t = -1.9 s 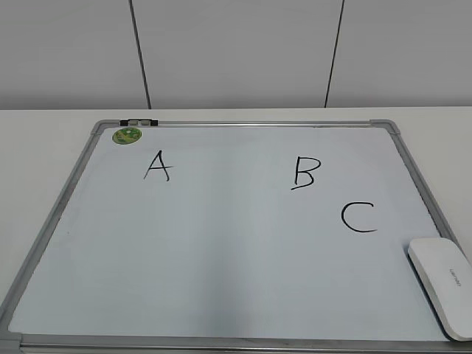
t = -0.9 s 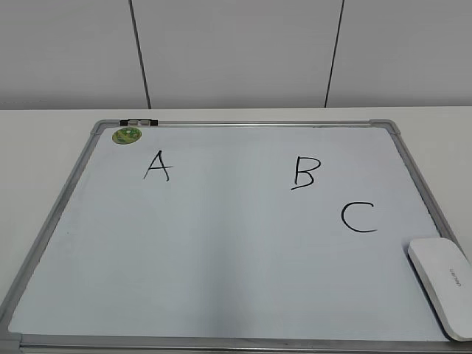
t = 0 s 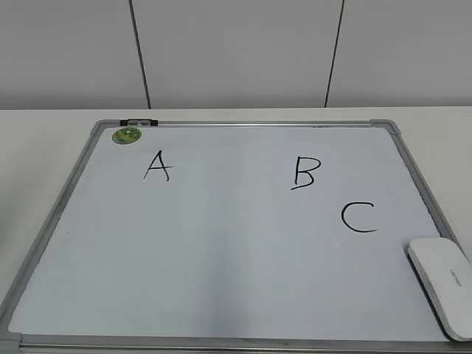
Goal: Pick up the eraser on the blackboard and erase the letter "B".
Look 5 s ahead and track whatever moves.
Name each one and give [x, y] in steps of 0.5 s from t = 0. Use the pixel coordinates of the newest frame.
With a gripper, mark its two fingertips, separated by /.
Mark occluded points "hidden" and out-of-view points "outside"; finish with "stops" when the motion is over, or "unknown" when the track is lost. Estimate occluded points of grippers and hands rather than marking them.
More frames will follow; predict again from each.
left gripper: outside [10, 169]/[1, 170] [40, 181]/[18, 182] [60, 187]/[36, 188] [61, 197]/[38, 198] [55, 198]/[33, 199] [59, 200]/[38, 201] [62, 203]/[46, 205] [62, 206]/[55, 209] stops

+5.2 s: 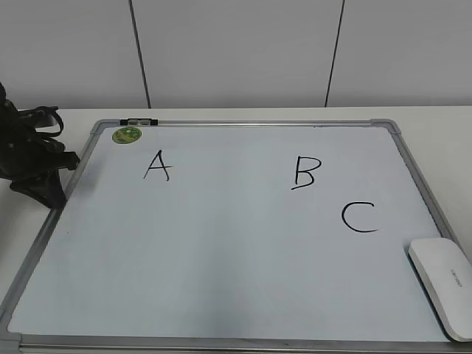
white eraser: [446, 288] [446, 288] [446, 288] [446, 288] [446, 288] [446, 286] [443, 245] [440, 205] [423, 171] [362, 159] [332, 162]
right gripper: outside outside outside [436, 289]/[471, 287] [426, 292]/[471, 289] [428, 296]/[471, 292] [422, 253]/[471, 248] [417, 209]/[471, 203] [399, 173]/[455, 165] [341, 161]/[386, 150] [313, 166]/[353, 153]

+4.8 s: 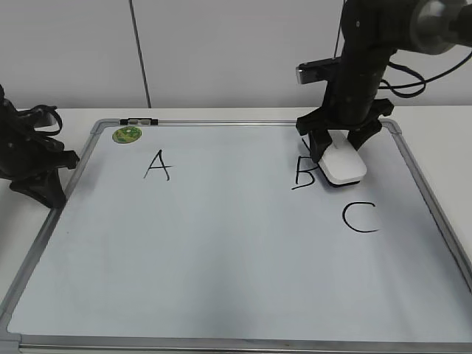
white eraser: [334, 159] [329, 167] [301, 177] [286, 182] [298, 176] [330, 167] [335, 165] [324, 168] [300, 175] [294, 170] [310, 150]
right gripper: [315, 162]/[355, 150] [310, 172]/[349, 159] [282, 181]/[319, 164] [267, 186]/[303, 168] [280, 180]/[316, 163] [312, 170]/[350, 156] [317, 168]/[355, 155] [305, 172]/[343, 156] [283, 179]/[318, 160] [277, 174]/[312, 155] [292, 154]/[329, 136]

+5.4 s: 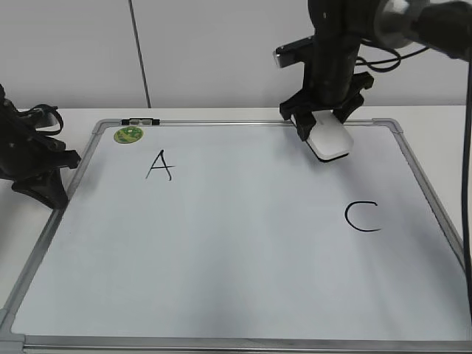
white eraser: [322, 136] [351, 91] [398, 111] [415, 154] [426, 188] [417, 195] stops
left gripper: [63, 206]/[58, 209] [63, 206]/[58, 209] [63, 206]/[58, 209] [63, 206]/[58, 209] [63, 206]/[58, 209] [63, 206]/[58, 209] [63, 206]/[58, 209] [64, 199]/[56, 202] [67, 164]/[44, 168] outside outside
right gripper: [303, 140]/[341, 123] [332, 94]/[375, 82] [376, 117]/[423, 105] [393, 158]/[441, 150] [404, 190]/[452, 187] [396, 197]/[444, 194] [401, 168]/[449, 166] [411, 132]/[457, 131] [431, 109]/[468, 109] outside outside

